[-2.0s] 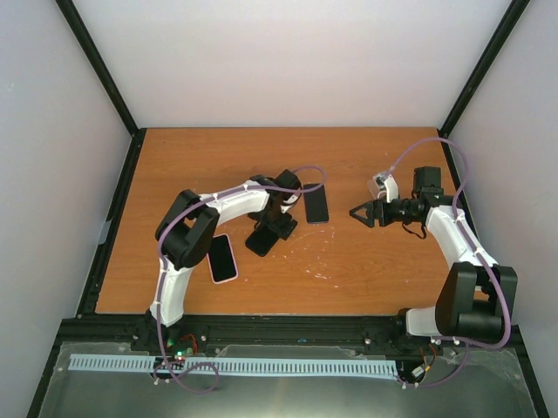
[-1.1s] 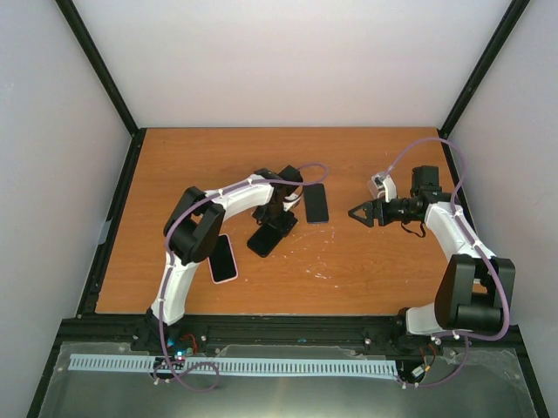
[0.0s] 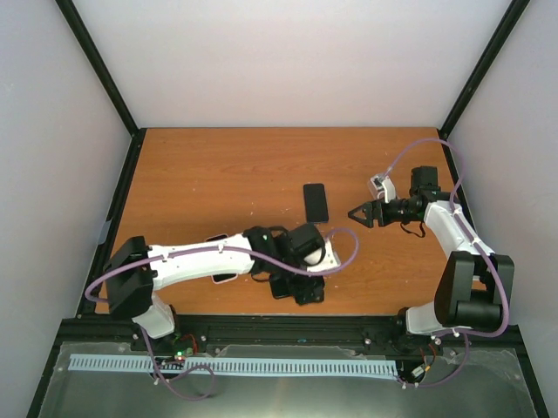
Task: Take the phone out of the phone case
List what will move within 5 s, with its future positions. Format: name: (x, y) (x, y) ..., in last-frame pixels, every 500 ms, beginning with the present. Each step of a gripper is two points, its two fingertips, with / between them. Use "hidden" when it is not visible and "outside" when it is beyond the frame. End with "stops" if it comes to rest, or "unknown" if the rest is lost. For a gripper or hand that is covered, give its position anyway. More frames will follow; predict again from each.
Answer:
black phone: (295, 284) (294, 273) (297, 257) (304, 249) (309, 244) (304, 246) (300, 234) (296, 216) (291, 205) (289, 198) (289, 195)
black phone case: (295, 284) (294, 273) (297, 257) (304, 249) (309, 244) (304, 246) (300, 234) (296, 216) (291, 205) (289, 198) (289, 195)
robot's left gripper: (311, 275)/(321, 299) (292, 303)/(305, 323) (275, 253)/(297, 269) (295, 229)/(322, 239) (295, 229)/(321, 236) (292, 232)/(317, 236) (287, 215)/(313, 216) (277, 203)/(301, 200) (276, 194)/(298, 190) (272, 189)/(294, 183) (273, 187)/(296, 181)
robot's right gripper: (349, 215)/(363, 210) (349, 215)/(363, 210) (350, 214)/(363, 210) (353, 214)/(366, 210) (353, 214)/(366, 210) (354, 213)/(367, 210) (356, 209)/(369, 204) (324, 209)/(335, 200) (302, 215)/(312, 207) (300, 205)/(305, 201) (296, 202)/(300, 198)

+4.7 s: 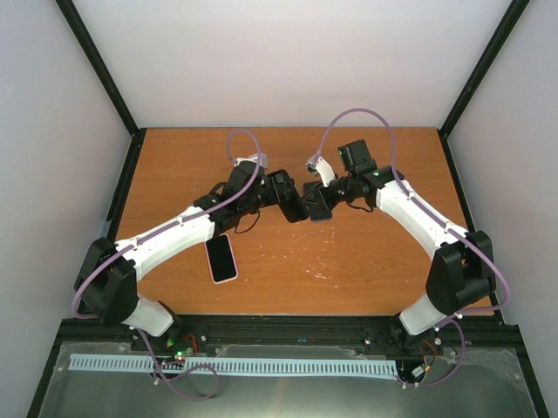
black phone: (289, 196) (289, 195) (298, 192) (302, 211) (303, 222) (303, 222) (302, 226) stops
black phone case: (289, 196) (289, 195) (298, 192) (302, 211) (303, 222) (303, 222) (302, 226) stops
robot's left gripper: (271, 188)/(293, 182) (273, 187)/(295, 180) (260, 177)/(286, 176) (280, 195)/(286, 206) (290, 204)/(290, 210) (294, 205)/(294, 207) (295, 210)/(294, 212) stops
robot's right gripper: (300, 202)/(303, 199) (297, 201)/(298, 200) (307, 198)/(309, 197) (314, 215)/(314, 214) (315, 227)/(315, 225) (314, 225)/(314, 224) (317, 236)/(317, 226) (317, 257)/(317, 248) (315, 264)/(314, 252) stops

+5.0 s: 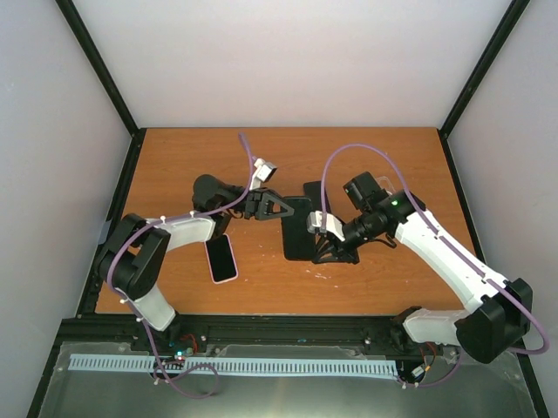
black phone: (298, 228) (301, 221) (303, 214) (305, 209) (307, 216) (308, 226) (307, 268) (307, 300) stops
black phone case: (298, 228) (301, 221) (303, 214) (305, 209) (307, 216) (308, 221) (313, 215) (326, 208) (357, 200) stops
robot's left gripper: (295, 213)/(294, 213) (300, 212)/(298, 212) (301, 203)/(300, 204) (301, 197)/(300, 198) (302, 208)/(301, 209) (302, 207)/(302, 209) (266, 186)/(283, 187) (276, 235)/(292, 239) (282, 234)/(299, 239) stops
robot's right gripper: (314, 260)/(313, 255) (318, 255)/(317, 250) (318, 245)/(319, 243) (315, 225)/(317, 223) (309, 207)/(311, 203) (309, 213)/(310, 212) (311, 218)/(312, 217) (333, 193)/(335, 193) (359, 196)/(361, 196) (359, 194)/(366, 194) (365, 194)/(378, 191)

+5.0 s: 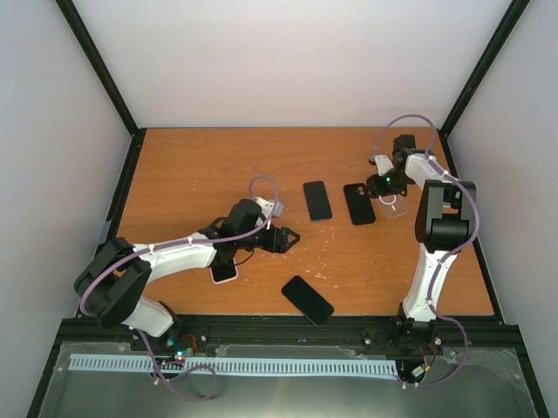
black phone: (307, 300) (307, 300) (307, 300) (307, 300) (307, 300) (306, 300) (305, 290) (302, 265) (298, 241) (295, 222) (295, 205)
black phone case: (359, 204) (359, 204) (382, 197) stops
clear phone case with white ring: (388, 198) (388, 198) (403, 200) stops
robot's left gripper: (283, 234)/(300, 239) (285, 231)/(302, 236) (286, 230)/(302, 236) (282, 226)/(300, 233) (243, 235)/(267, 235) (224, 229)/(247, 224) (224, 229)/(247, 224) (221, 227)/(245, 222) (218, 226)/(241, 221) (222, 228)/(245, 224) (225, 230)/(249, 225)
robot's right gripper: (365, 196)/(377, 193) (365, 195)/(380, 190) (390, 195)/(404, 191) (380, 197)/(395, 191) (332, 299)/(324, 265) (332, 327)/(313, 298) (321, 323)/(303, 296) (296, 306)/(289, 282) (290, 259)/(292, 238) (288, 239)/(288, 217) (298, 225)/(298, 202)

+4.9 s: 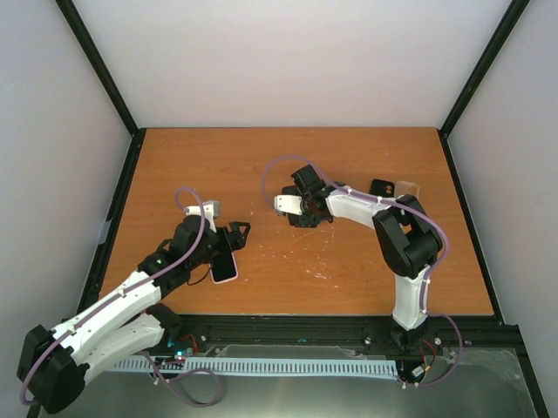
phone in pink case: (221, 259) (221, 259) (221, 259) (222, 259) (228, 252) (255, 218) (278, 202) (283, 198) (291, 196) (306, 195) (309, 202)
robot's left gripper: (226, 229)/(249, 225) (218, 257)/(246, 244) (204, 258)/(234, 245) (207, 258)/(236, 249) (210, 257)/(235, 250) (240, 216)/(261, 209) (276, 201)/(294, 195) (274, 196)/(292, 187) (268, 196)/(289, 184) (241, 177)/(264, 173) (284, 201)/(290, 211)
robot's right gripper: (299, 222)/(299, 200) (286, 227)/(293, 198) (296, 252)/(305, 224) (295, 251)/(304, 222) (295, 251)/(304, 222) (312, 206)/(330, 185) (299, 220)/(309, 208) (293, 212)/(302, 205) (290, 209)/(292, 208) (317, 205)/(319, 204) (323, 222)/(324, 221)

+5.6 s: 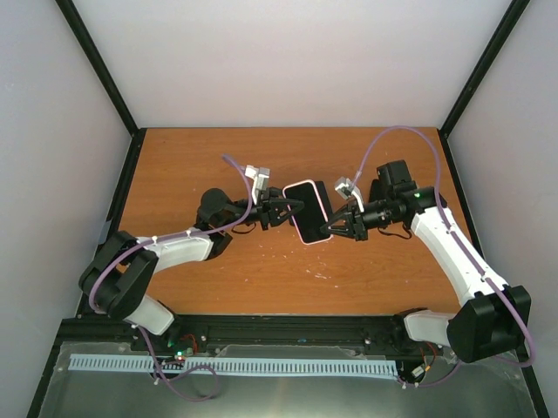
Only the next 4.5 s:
phone in pink case: (308, 212) (308, 214) (300, 213) (297, 215) (296, 217) (298, 216) (302, 213) (306, 210) (306, 205) (312, 201)
robot's left gripper: (303, 198)/(303, 204) (305, 200)/(305, 202) (299, 199)/(298, 200) (297, 203)/(296, 204) (297, 203)/(296, 204) (300, 206)/(298, 207) (312, 213)/(311, 213) (312, 204)/(311, 203) (310, 194)/(309, 193) (311, 193)/(311, 193)
robot's right gripper: (322, 228)/(322, 227) (321, 230)/(322, 226) (328, 248)/(329, 232) (312, 260)/(311, 245) (308, 255)/(307, 246) (310, 255)/(310, 251) (318, 261)/(317, 256) (318, 248)/(318, 244) (318, 235)/(319, 232) (323, 211)/(325, 209)

